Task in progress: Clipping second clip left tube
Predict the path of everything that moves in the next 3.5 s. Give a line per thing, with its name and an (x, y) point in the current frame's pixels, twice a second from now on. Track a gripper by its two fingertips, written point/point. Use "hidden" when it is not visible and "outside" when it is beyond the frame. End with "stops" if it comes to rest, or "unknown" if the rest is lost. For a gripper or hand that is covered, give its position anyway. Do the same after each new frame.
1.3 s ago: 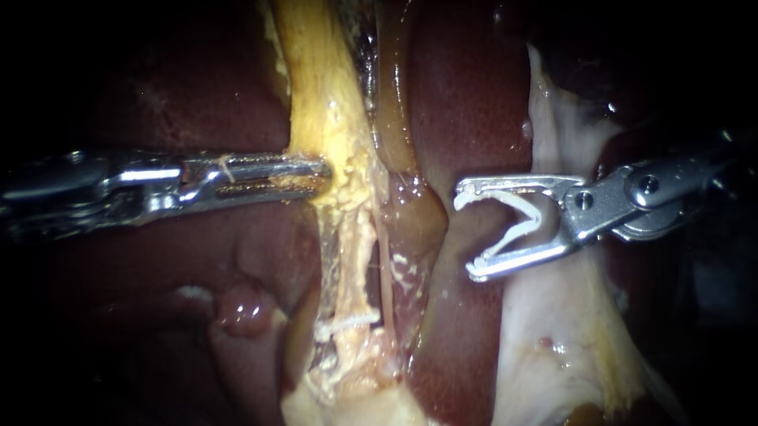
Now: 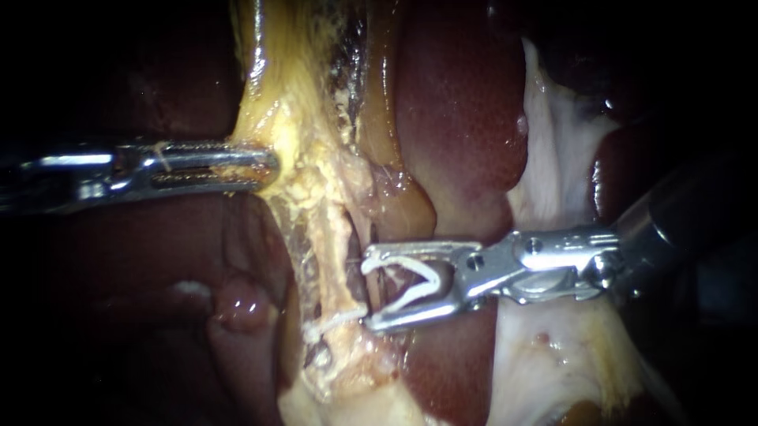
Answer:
white surgical clip: (403, 282) (383, 286) (370, 291) (360, 300) (348, 311) (328, 328) (324, 329) (317, 314)
right gripper: (365, 253)/(367, 325) (349, 259)/(348, 329) (340, 266)/(340, 335) (333, 272)/(324, 344) (324, 280)/(307, 354) (305, 303)/(299, 370) (300, 306)/(294, 367) (292, 310)/(280, 332)

